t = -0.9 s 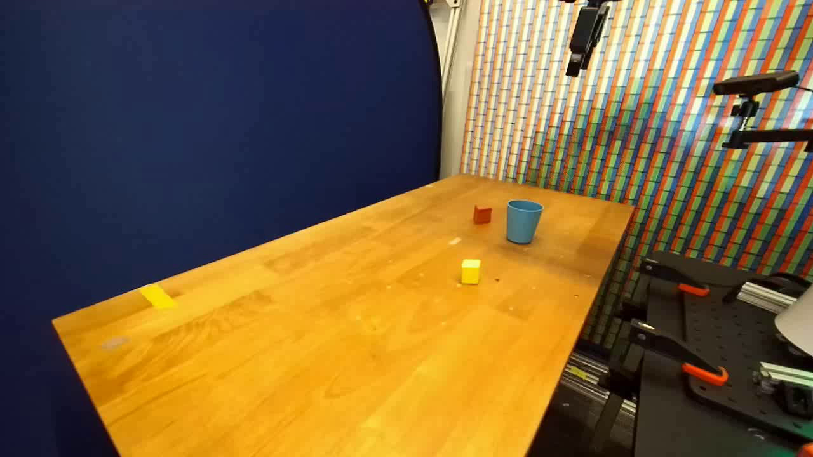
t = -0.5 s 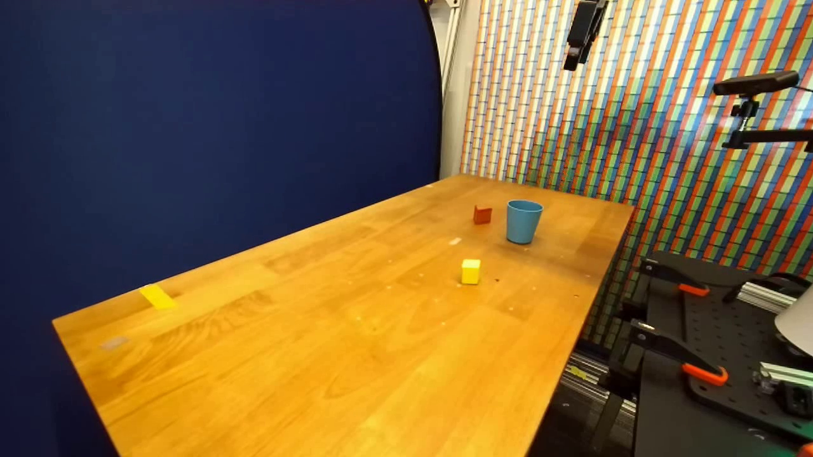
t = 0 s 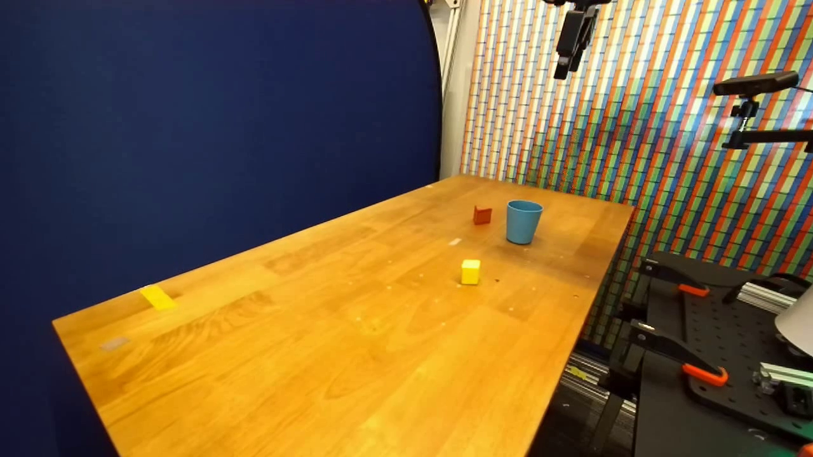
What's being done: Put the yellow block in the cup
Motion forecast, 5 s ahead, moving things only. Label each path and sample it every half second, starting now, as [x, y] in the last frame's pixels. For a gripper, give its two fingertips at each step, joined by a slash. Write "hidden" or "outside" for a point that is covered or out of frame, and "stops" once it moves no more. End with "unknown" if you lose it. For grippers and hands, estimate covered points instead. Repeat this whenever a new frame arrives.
yellow block: [470, 272] [470, 272] [470, 272] [470, 272] [470, 272] [470, 272] [469, 269] [467, 265] [464, 260] [477, 219] hidden
gripper: [570, 71]/[559, 79] [495, 133]/[484, 142] [467, 185]/[460, 194] [473, 225]/[469, 241] [464, 230]/[462, 247] [464, 239]/[464, 258] [465, 248]/[466, 269] [470, 265]/[471, 282] [469, 270]/[468, 279] [474, 218]/[469, 225] [502, 190]/[494, 195]

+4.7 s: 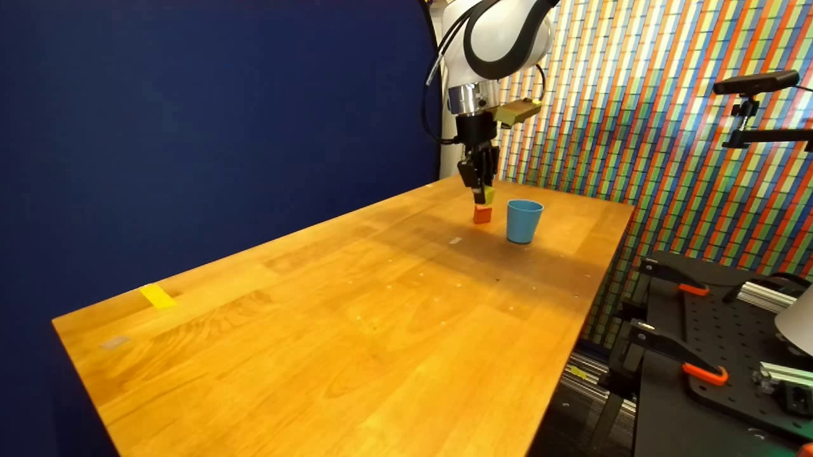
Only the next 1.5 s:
gripper: [486, 199]/[480, 204] [516, 191]/[508, 196] [534, 193]/[520, 199] [538, 184]/[509, 194]

